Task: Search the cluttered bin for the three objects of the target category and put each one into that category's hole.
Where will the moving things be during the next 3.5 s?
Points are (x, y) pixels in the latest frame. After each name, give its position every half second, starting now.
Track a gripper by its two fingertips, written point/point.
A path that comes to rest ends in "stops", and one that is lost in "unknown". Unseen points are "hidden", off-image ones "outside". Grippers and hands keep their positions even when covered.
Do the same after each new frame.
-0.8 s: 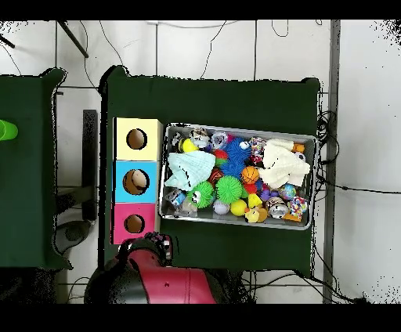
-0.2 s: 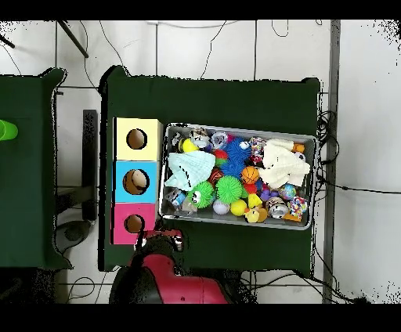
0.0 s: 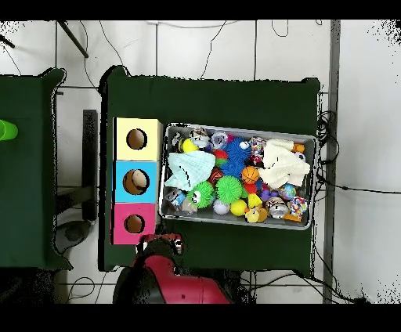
gripper: (167, 226)/(167, 226) (180, 236)/(180, 236) (189, 239)/(189, 239) (186, 245)/(186, 245) (186, 238)/(186, 238) (190, 225)/(190, 225) (196, 211)/(196, 211) (203, 202)/(203, 202)

